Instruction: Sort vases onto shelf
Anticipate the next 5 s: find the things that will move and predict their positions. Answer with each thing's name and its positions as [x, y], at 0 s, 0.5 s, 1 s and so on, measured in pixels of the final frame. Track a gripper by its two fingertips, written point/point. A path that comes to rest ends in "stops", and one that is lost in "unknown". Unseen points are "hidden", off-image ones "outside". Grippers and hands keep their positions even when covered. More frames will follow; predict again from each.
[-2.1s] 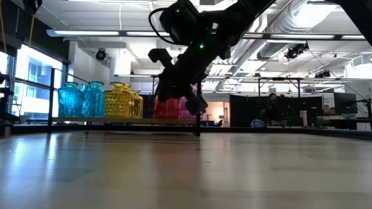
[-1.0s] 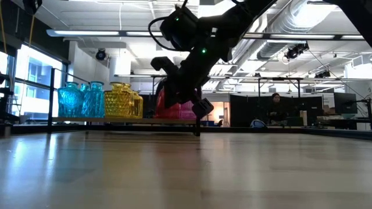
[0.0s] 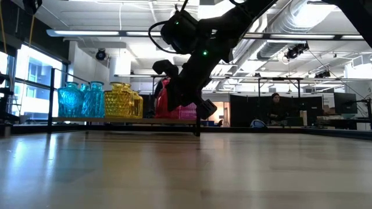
robot's left gripper: outside outside outside outside outside outside [20, 25]/[20, 25] [28, 34]/[28, 34] [35, 30]/[35, 30] stops
robot's right gripper: [169, 110]/[169, 110] [171, 110]/[171, 110] [168, 107]/[168, 107] [153, 58]/[153, 58] outside outside outside outside outside outside [288, 2]/[288, 2]

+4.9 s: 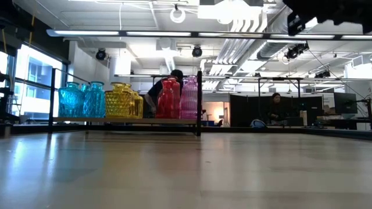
robot's left gripper: [35, 31]/[35, 31] [34, 37]/[34, 37] [61, 15]/[61, 15] [98, 55]/[98, 55] [102, 60]/[102, 60] [100, 73]/[100, 73] [100, 70]/[100, 70] [98, 42]/[98, 42] [101, 49]/[101, 49] stops
robot's right gripper: outside [303, 20]/[303, 20] [305, 21]/[305, 21] [305, 21]/[305, 21] [299, 27]/[299, 27] [296, 38]/[296, 38] [296, 38]/[296, 38] [295, 41]/[295, 41] stops

